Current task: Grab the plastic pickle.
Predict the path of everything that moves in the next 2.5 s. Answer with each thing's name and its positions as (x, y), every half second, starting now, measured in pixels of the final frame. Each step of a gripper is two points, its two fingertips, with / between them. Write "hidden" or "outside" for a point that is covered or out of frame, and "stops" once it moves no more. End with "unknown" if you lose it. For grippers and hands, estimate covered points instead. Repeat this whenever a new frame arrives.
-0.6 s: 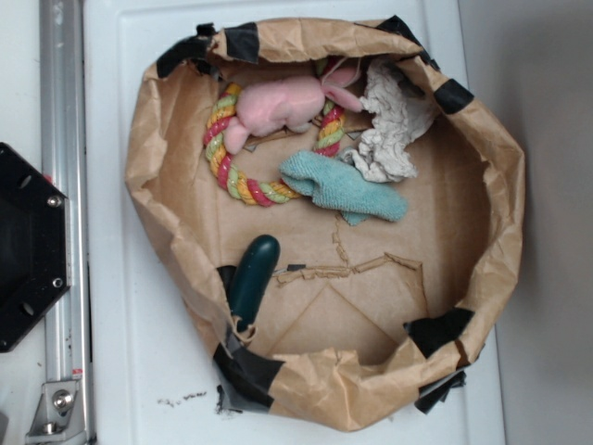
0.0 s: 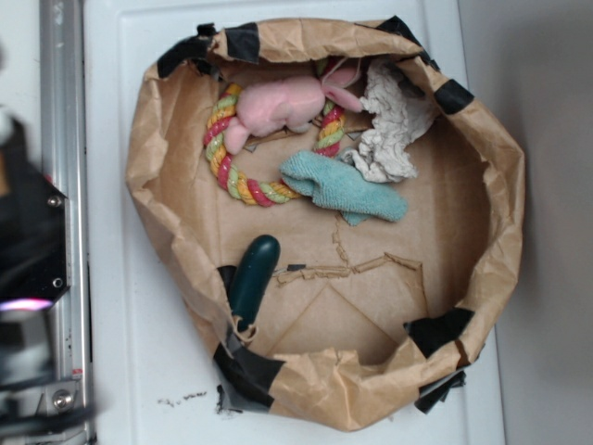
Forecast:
dark green plastic pickle: (252, 282) hidden hidden hidden (267, 266) (296, 235)
teal cloth: (344, 188) (344, 188) (344, 188) (344, 188) (353, 187) (371, 185)
crumpled white paper: (391, 124) (391, 124) (391, 124) (391, 124) (395, 125) (404, 128)
multicolored rope toy: (271, 141) hidden (271, 141) (271, 141) (269, 137) (265, 130)
black robot gripper: outside (208, 230)/(294, 258) (215, 253)/(280, 276) (230, 264)/(278, 279) (257, 251)/(280, 269) (296, 214)/(299, 250)

